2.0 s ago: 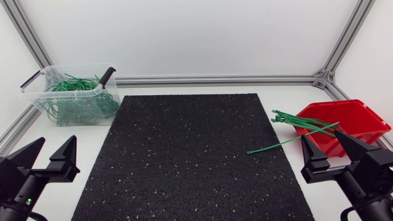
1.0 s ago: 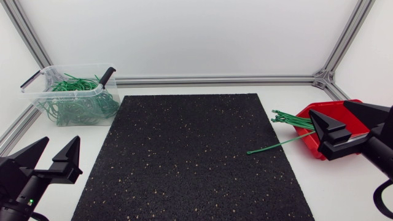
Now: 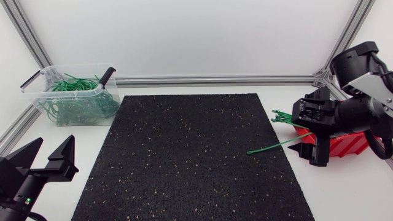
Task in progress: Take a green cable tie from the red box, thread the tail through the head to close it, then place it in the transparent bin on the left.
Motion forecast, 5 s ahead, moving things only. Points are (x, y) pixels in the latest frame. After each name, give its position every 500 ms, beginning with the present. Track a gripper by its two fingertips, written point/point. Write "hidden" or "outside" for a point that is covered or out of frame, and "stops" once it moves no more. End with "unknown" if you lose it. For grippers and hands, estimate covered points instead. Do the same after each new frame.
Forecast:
green cable tie: (294, 139) (294, 139) (294, 139) (294, 139) (295, 139) (297, 139) (296, 129) (271, 124) (247, 123) (223, 122) (203, 121)
robot's left gripper: (43, 139)/(77, 136) (44, 139)/(77, 136) (44, 139)/(78, 136) (45, 139)/(78, 137) (45, 139)/(78, 137) (45, 139)/(78, 137) (47, 138)/(81, 137) (54, 127)/(84, 123) (101, 109)/(123, 104) (140, 92)/(154, 80) (154, 89)/(165, 79)
robot's right gripper: (287, 150)/(292, 119) (278, 155)/(274, 132) (275, 153)/(271, 136) (275, 152)/(272, 140) (275, 148)/(274, 145) (279, 147)/(279, 146) (273, 130)/(273, 129) (249, 120)/(250, 119) (219, 115)/(219, 115) (196, 110)/(197, 110) (182, 109)/(182, 108)

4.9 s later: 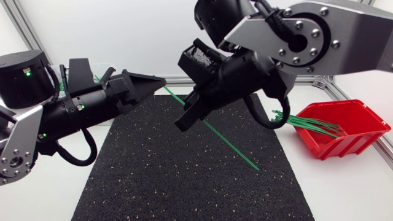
green cable tie: (203, 121) (200, 120) (194, 127) (186, 144) (180, 157) (179, 161) (179, 169) (182, 172) (185, 170) (185, 167) (182, 165)
robot's left gripper: (154, 92)/(167, 81) (157, 87)/(161, 83) (161, 86)/(162, 85) (156, 88)/(156, 88) (161, 110)/(161, 110) (167, 118)/(167, 119) (171, 130)/(171, 130) (177, 135)/(177, 136) (178, 121)/(181, 128) (179, 116)/(183, 129) (176, 109)/(180, 115)
robot's right gripper: (184, 111)/(184, 111) (180, 109)/(180, 109) (176, 111)/(177, 111) (182, 124)/(195, 107) (191, 159)/(195, 129) (177, 176)/(178, 154) (173, 167)/(174, 153) (172, 159)/(173, 153) (177, 155)/(177, 155) (178, 144)/(178, 144) (175, 145)/(175, 145)

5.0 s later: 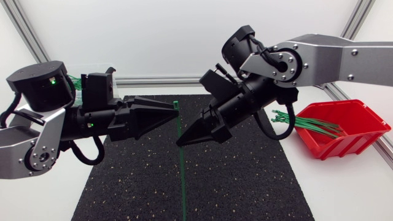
green cable tie: (182, 165) (184, 165) (184, 165) (183, 165) (175, 160) (161, 152) (162, 151) (168, 151) (169, 148) (170, 149) (171, 152)
robot's left gripper: (176, 109)/(180, 115) (178, 112)/(180, 115) (181, 114)/(182, 116) (182, 116)/(183, 116) (180, 110)/(180, 110) (153, 90)/(153, 90) (157, 86)/(157, 86) (165, 87)/(166, 87) (169, 87)/(169, 87) (170, 90)/(170, 90) (171, 91)/(171, 91)
robot's right gripper: (175, 145)/(175, 145) (177, 145)/(177, 145) (177, 144)/(177, 144) (177, 144)/(177, 144) (175, 144)/(177, 141) (203, 143)/(210, 125) (208, 118)/(211, 86) (189, 106)/(183, 73) (176, 151)/(159, 133) (176, 185)/(159, 173) (173, 201)/(163, 196)

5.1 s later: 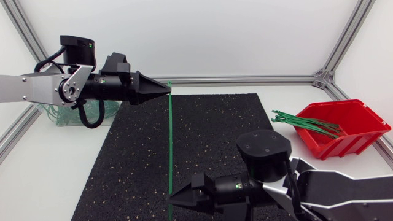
green cable tie: (171, 152) (173, 154) (175, 140) (180, 149) (185, 161) (185, 178) (187, 186) (193, 185) (196, 184) stops
robot's left gripper: (172, 92)/(172, 92) (174, 94)/(174, 93) (171, 95)/(171, 95) (173, 105)/(173, 105) (178, 121)/(179, 121) (182, 133)/(182, 133) (179, 144)/(179, 144) (178, 141)/(178, 141) (179, 144)/(179, 144) (178, 142)/(178, 142) (184, 148)/(184, 148)
robot's right gripper: (171, 203)/(164, 199) (167, 201)/(167, 201) (161, 179)/(161, 179) (174, 195)/(174, 195) (177, 204)/(177, 204) outside (176, 215)/(176, 215) (173, 178)/(173, 178) (178, 155)/(178, 155) stops

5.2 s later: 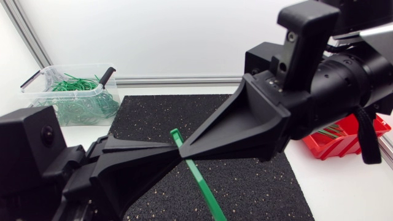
green cable tie: (200, 182) (200, 175) (200, 160) (186, 137) (184, 135) (183, 133) (181, 134) (159, 127) (82, 66) (64, 66) (72, 83)
robot's left gripper: (189, 152)/(189, 153) (190, 148)/(190, 149) (196, 141)/(196, 142) (180, 123)/(181, 124) (183, 122)/(184, 122) (184, 123)/(184, 123) (185, 128)/(185, 129) (162, 123)/(162, 124) (68, 50)/(68, 50) (49, 59)/(54, 57) (44, 78)/(71, 75)
robot's right gripper: (176, 156)/(176, 156) (175, 146)/(175, 146) (182, 132)/(183, 135) (191, 103)/(195, 117) (171, 111)/(177, 114) (171, 107)/(171, 107) (167, 95)/(167, 95) (171, 101)/(179, 103) (183, 120)/(202, 113) (192, 127)/(213, 116) (237, 117)/(261, 106)

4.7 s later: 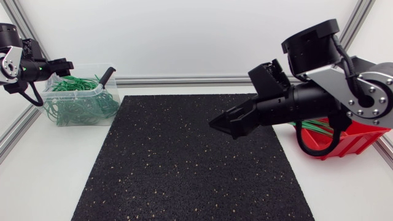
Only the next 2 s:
robot's left gripper: (52, 71)/(70, 68) (39, 83)/(69, 80) (36, 103)/(71, 102) (41, 121)/(77, 123) (46, 136)/(81, 137)
robot's right gripper: (204, 126)/(225, 115) (258, 116)/(283, 106) (290, 123)/(324, 111) (300, 130)/(336, 124) (306, 134)/(342, 132)

